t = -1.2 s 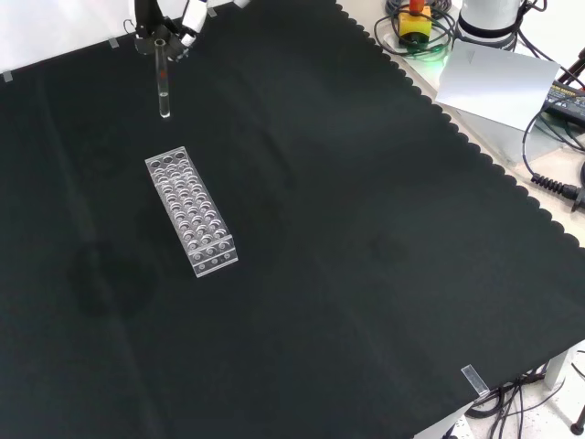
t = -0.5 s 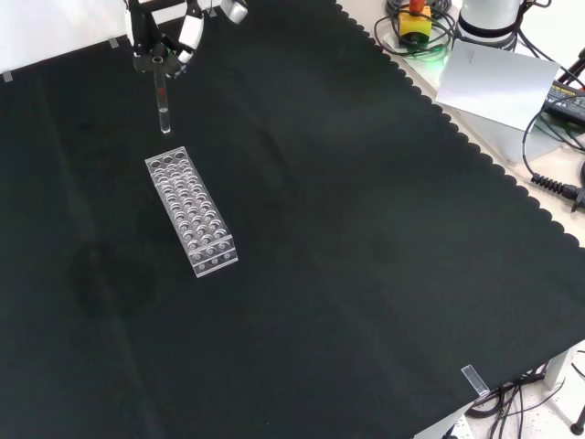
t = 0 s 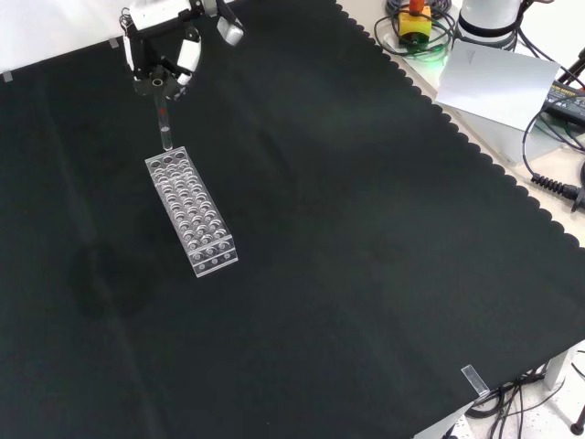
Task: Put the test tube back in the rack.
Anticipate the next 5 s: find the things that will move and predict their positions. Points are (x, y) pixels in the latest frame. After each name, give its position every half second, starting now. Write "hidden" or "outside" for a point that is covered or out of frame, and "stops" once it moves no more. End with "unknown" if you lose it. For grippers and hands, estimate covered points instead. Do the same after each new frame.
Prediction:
clear glass test tube: (163, 115) (164, 122) (165, 131) (165, 135) (165, 138) (162, 139) (159, 139) (154, 130) (157, 131) (161, 134) (165, 137)
robot's hand: (163, 81) (163, 88) (164, 99) (163, 105) (163, 108) (159, 108) (160, 113) (156, 105) (157, 99) (161, 107) (164, 109)

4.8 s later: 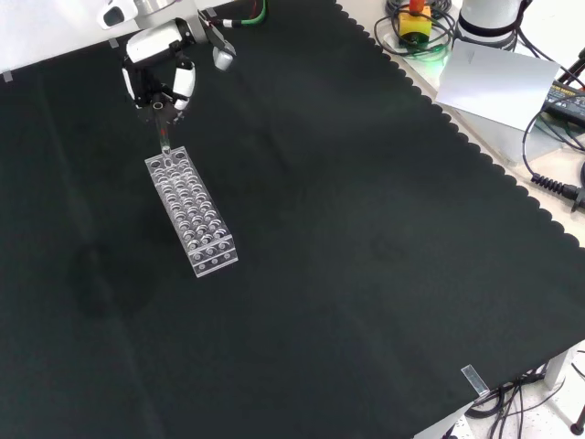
clear glass test tube: (164, 136) (168, 137) (167, 141) (166, 144) (164, 145) (162, 147) (160, 148) (161, 154) (164, 158) (166, 161) (168, 163)
robot's hand: (163, 109) (168, 109) (170, 112) (165, 118) (160, 118) (159, 121) (157, 123) (157, 129) (160, 133) (166, 138) (169, 146)

